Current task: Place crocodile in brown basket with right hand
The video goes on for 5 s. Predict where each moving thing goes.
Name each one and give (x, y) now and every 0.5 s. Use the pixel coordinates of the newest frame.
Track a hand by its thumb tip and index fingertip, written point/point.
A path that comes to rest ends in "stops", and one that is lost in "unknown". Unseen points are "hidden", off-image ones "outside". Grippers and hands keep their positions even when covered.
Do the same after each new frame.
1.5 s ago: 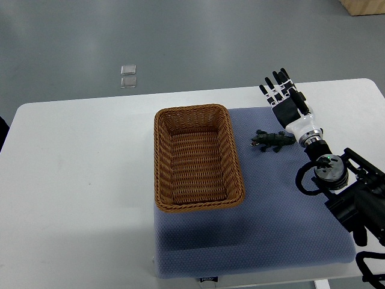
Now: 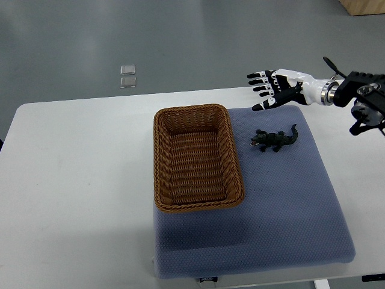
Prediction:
dark green toy crocodile: (275, 140) (275, 140) (275, 140) (275, 140) (277, 132) (277, 102) (235, 84) (201, 125) (187, 151) (194, 153) (194, 151)
right robot hand: (253, 108)/(247, 76) (280, 121)/(260, 91) (279, 139)/(254, 114) (277, 153)/(259, 132) (277, 144)/(263, 126) (277, 115)/(262, 95) (238, 98)/(219, 77) (205, 138)/(186, 118) (193, 164)/(173, 144) (207, 160)/(181, 142) (217, 81)/(204, 46)

